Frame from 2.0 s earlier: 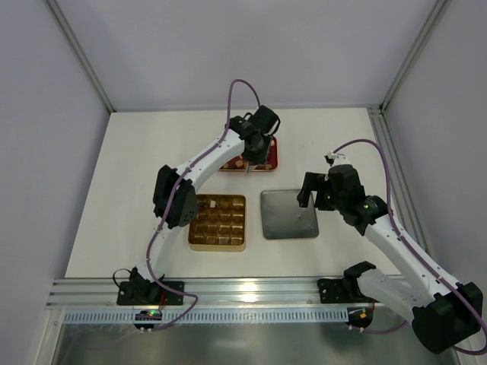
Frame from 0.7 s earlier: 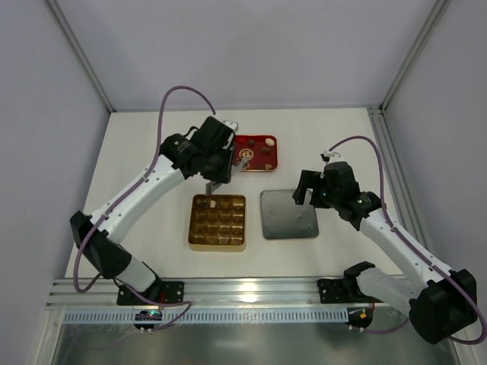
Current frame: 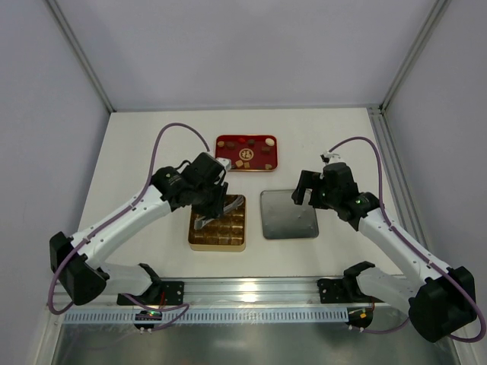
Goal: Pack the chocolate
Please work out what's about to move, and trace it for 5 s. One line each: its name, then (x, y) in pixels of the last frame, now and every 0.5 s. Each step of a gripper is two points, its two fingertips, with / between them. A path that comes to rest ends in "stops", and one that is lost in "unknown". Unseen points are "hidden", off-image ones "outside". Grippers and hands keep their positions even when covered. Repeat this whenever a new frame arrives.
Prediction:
metal tongs: (218, 213) (219, 212) (243, 171) (259, 157) (257, 156) (258, 159) (258, 159) (255, 153) (248, 154) (221, 172) (191, 208)
dark chocolate piece: (265, 149) (265, 149) (265, 149) hidden hidden hidden hidden hidden (259, 140) (235, 153) (207, 186)
robot's left gripper: (215, 214)/(222, 216) (212, 212)/(223, 215) (228, 168)/(242, 171) (250, 158)/(263, 162) (251, 160)/(262, 163) (253, 162)/(263, 164) (254, 162)/(262, 164) (253, 156)/(260, 158) (244, 155)/(251, 157) (217, 174)/(224, 175) (185, 211)/(193, 212)

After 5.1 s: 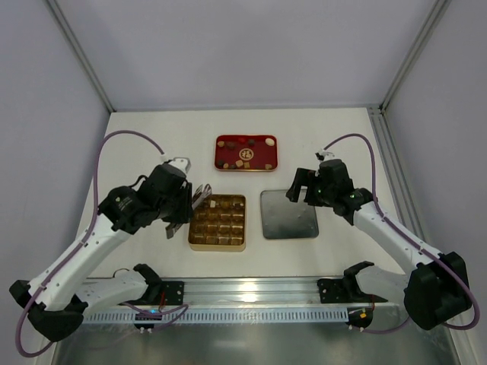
metal tongs: (188, 211) (182, 226) (187, 220) (197, 205) (223, 171) (235, 166) (237, 172) (238, 171) (238, 168) (238, 162) (233, 162)
dark chocolate piece: (204, 189) (198, 204) hidden hidden (200, 205) stops
tan square chocolate: (247, 165) (247, 165) (247, 165) (247, 165) (247, 165) (247, 165) (247, 165) (247, 164) (248, 160) (248, 153) (246, 151)
robot's left gripper: (184, 213)/(192, 214) (178, 231)/(186, 231) (176, 229)/(188, 230) (180, 219)/(193, 219) (215, 169)/(229, 171) (229, 169)/(239, 170) (232, 174)/(241, 175) (234, 174)/(242, 175) (236, 172)/(242, 173) (238, 162)/(243, 163) (231, 164)/(237, 165)

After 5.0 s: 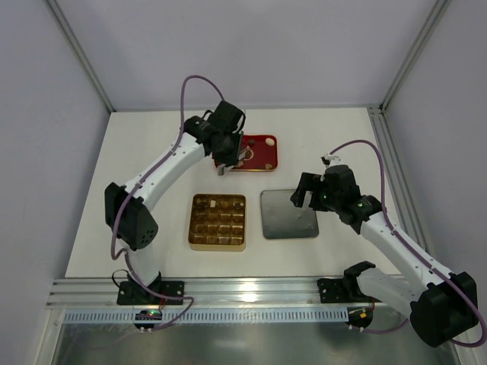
metal tongs: (234, 161) (206, 189) (190, 222) (194, 218) (215, 185) (226, 164) (222, 155) (218, 146) stops
tan square chocolate: (247, 151) (223, 172) (210, 206) (211, 211) (212, 214) stops
robot's left gripper: (231, 164)/(237, 165) (200, 193)/(206, 193) (186, 226)/(192, 227) (185, 227)/(194, 227) (201, 186)/(210, 187) (224, 167)/(234, 169) (218, 157)/(228, 158) (213, 153)/(223, 154) stops

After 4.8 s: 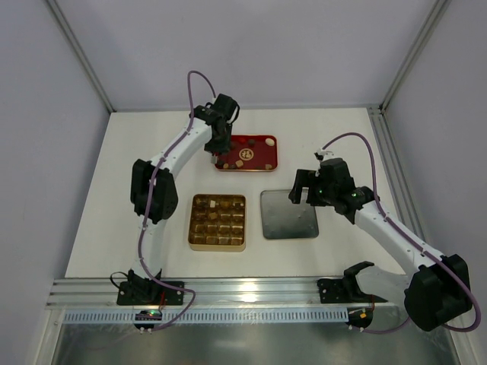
metal tongs: (218, 149) (217, 148) (216, 147) (215, 148) (207, 168) (200, 192) (202, 215) (203, 223) (202, 220) (196, 187) (175, 152)
light brown chocolate: hidden hidden hidden hidden hidden (219, 177) (224, 200) (225, 209) (225, 214) stops
robot's left gripper: (215, 153)/(222, 154) (216, 153)/(222, 154) (215, 151)/(221, 152) (213, 155)/(219, 156) (204, 168)/(210, 168) (196, 195)/(202, 195) (199, 222)/(205, 223) (199, 225)/(205, 226) (197, 225)/(206, 226) (196, 187)/(205, 187) (174, 158)/(181, 156)
robot's right gripper: (290, 196)/(315, 197) (290, 196)/(315, 197) (290, 195)/(314, 197) (290, 195)/(314, 196) (288, 194)/(312, 196) (288, 189)/(312, 192) (290, 186)/(314, 190) stops

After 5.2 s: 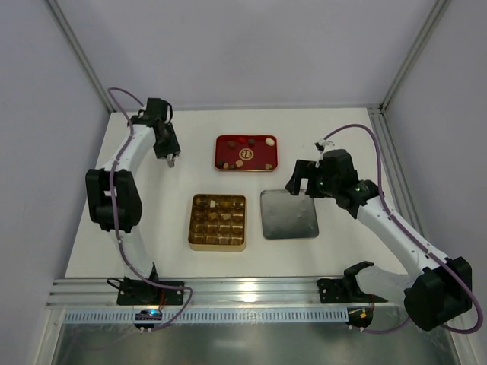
metal tongs: (167, 145) (169, 162) stops
bear-print tin lid with silver underside: (289, 214) (289, 214) (289, 214) (289, 214) (289, 214) (285, 212) (287, 212) (294, 209) (296, 205) (294, 201) (289, 196)
robot's left gripper: (170, 158)/(178, 155) (166, 172)/(177, 169) (159, 171)/(182, 166) (158, 144)/(183, 136) (199, 173)/(222, 171) (212, 194)/(234, 195) (224, 193)/(246, 192) (245, 191)/(265, 190) (256, 194)/(275, 192) (268, 192)/(285, 188) (283, 189)/(283, 189)
robot's right gripper: (287, 187)/(311, 188) (288, 193)/(312, 195) (292, 196)/(316, 198) (305, 201)/(327, 207) (309, 207)/(322, 211) (310, 206)/(312, 207) (315, 210)/(315, 210) (323, 205)/(324, 205) (325, 201)/(326, 202) (325, 199)/(325, 199) (320, 199)/(321, 199)

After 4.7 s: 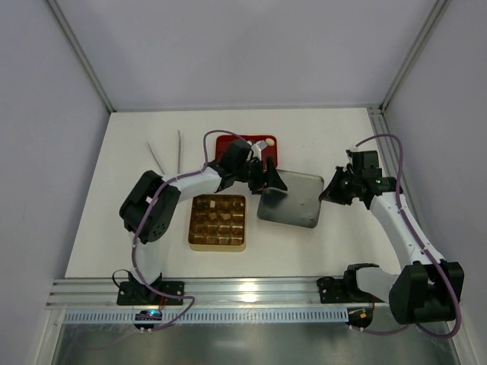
bear-print tin lid with silver underside: (291, 198) (288, 195) (270, 185) (261, 187) (269, 182) (281, 175) (260, 191) (249, 203) (243, 207) (240, 211) (240, 214)
gold compartment tin: (218, 223) (218, 223) (218, 223) (218, 223) (218, 223) (218, 223) (218, 223) (229, 223) (238, 222) stops
dark chocolate piece: (200, 205) (200, 205) (200, 205) (200, 205) (200, 205) (200, 205) (200, 205) (210, 205) hidden hidden hidden
robot's left gripper: (276, 193)/(286, 189) (283, 188)/(284, 187) (256, 173)/(257, 172) (252, 180)/(253, 179) (236, 176)/(249, 163) (183, 172)/(186, 171) (179, 223)/(179, 223) (197, 222)/(197, 222) (209, 212)/(210, 212) (191, 209)/(197, 203) (194, 204)/(203, 194)
robot's right gripper: (321, 197)/(321, 197) (313, 193)/(329, 198) (268, 211)/(290, 197) (262, 205)/(269, 197) (265, 194)/(267, 193) (284, 186)/(286, 185) (265, 202)/(266, 202) (255, 207)/(255, 207) (251, 211)/(252, 211) (248, 215)/(249, 215) (248, 217)/(249, 218)

